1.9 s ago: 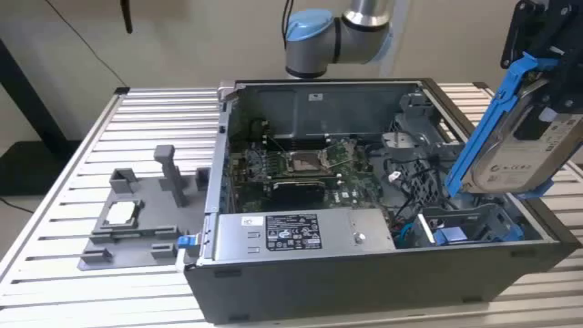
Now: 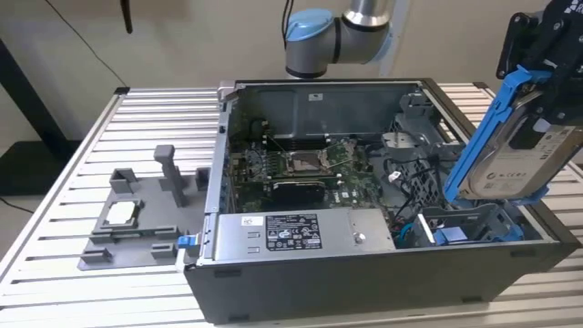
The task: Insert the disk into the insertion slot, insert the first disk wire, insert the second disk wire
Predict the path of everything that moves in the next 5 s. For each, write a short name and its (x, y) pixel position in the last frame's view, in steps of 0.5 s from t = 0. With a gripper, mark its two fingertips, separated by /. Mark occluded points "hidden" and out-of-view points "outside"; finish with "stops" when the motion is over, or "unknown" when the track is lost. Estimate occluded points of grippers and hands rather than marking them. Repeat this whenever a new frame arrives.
hard disk in blue caddy: (523, 139) (521, 143) (519, 146) (516, 149) (514, 152) (512, 156) (509, 160) (505, 164) (501, 168) (498, 171) (494, 175)
gripper: (503, 131)/(517, 145) (501, 135)/(514, 149) (499, 138)/(512, 152) (497, 141)/(510, 155) (495, 144)/(508, 158) (493, 148)/(506, 162) (491, 153)/(504, 168) (487, 157)/(499, 171) (484, 158)/(496, 173) (481, 159)/(491, 174) (478, 163)/(489, 177)

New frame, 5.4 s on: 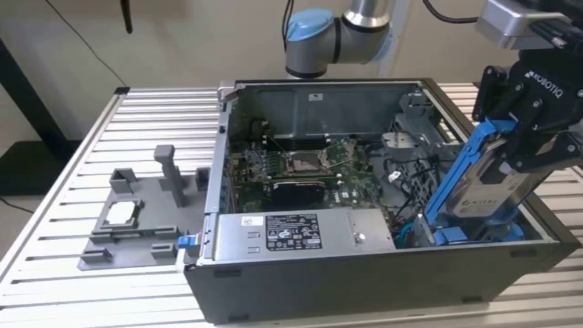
hard disk in blue caddy: (491, 178) (488, 182) (486, 186) (482, 192) (478, 197) (475, 201) (473, 204) (471, 206) (456, 234) (453, 240) (453, 240)
gripper: (477, 165)/(487, 180) (474, 169)/(484, 184) (471, 174)/(481, 188) (468, 179)/(477, 194) (465, 184)/(474, 199) (461, 189)/(471, 203) (459, 194)/(467, 208) (458, 194)/(467, 209) (457, 190)/(469, 210) (461, 184)/(473, 204) (466, 174)/(480, 194)

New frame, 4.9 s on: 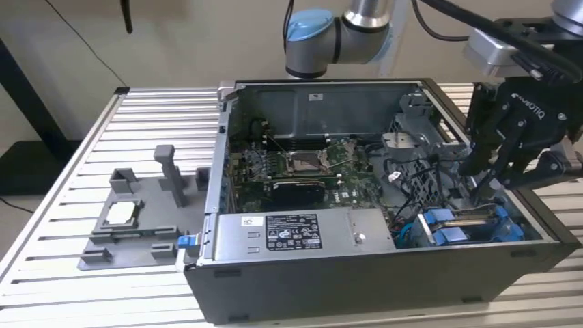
gripper: (465, 176)/(478, 196) (467, 169)/(481, 189) (467, 161)/(479, 181) (469, 157)/(482, 177) (473, 154)/(486, 175) (478, 153)/(491, 173) (486, 152)/(501, 172) (484, 152)/(500, 171) (490, 158)/(495, 164) (490, 159)/(496, 164) (492, 163)/(497, 169)

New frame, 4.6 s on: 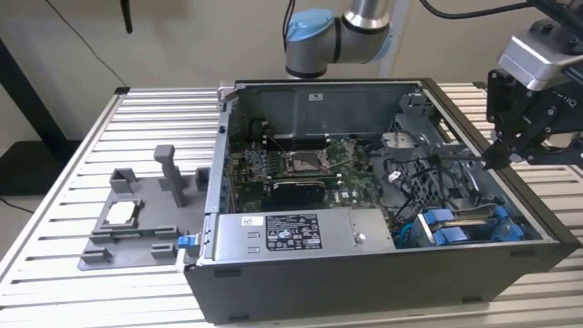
black disk cable: (456, 163) (458, 165) (459, 167) (459, 169) (460, 171) (459, 173) (459, 175) (457, 178) stops
gripper: (491, 159)/(496, 165) (492, 164)/(497, 170) (492, 169)/(498, 175) (494, 174)/(500, 180) (493, 179)/(498, 185) (489, 184)/(494, 190) (486, 189)/(491, 195) (483, 194)/(488, 200) (480, 199)/(485, 205) stops

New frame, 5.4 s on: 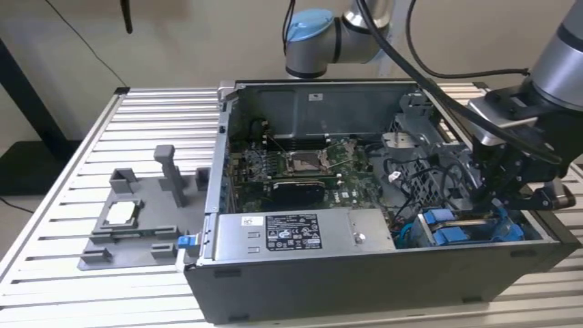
gripper: (479, 202)/(484, 208) (480, 203)/(484, 209) (480, 203)/(484, 209) (480, 204)/(484, 210) (487, 191)/(494, 202) (491, 187)/(498, 197) (486, 187)/(493, 198) (478, 185)/(485, 196) (479, 176)/(486, 187) (472, 171)/(478, 182) (458, 167)/(463, 177)

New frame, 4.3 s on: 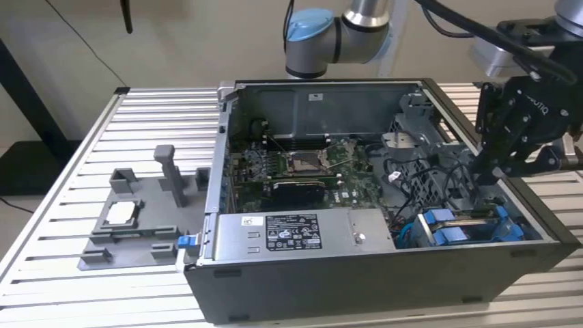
gripper: (477, 172)/(483, 183) (463, 169)/(469, 179) (448, 162)/(454, 172) (436, 157)/(442, 167) (433, 153)/(438, 163) (431, 156)/(436, 165) (428, 155)/(433, 164) (426, 154)/(432, 163) stops

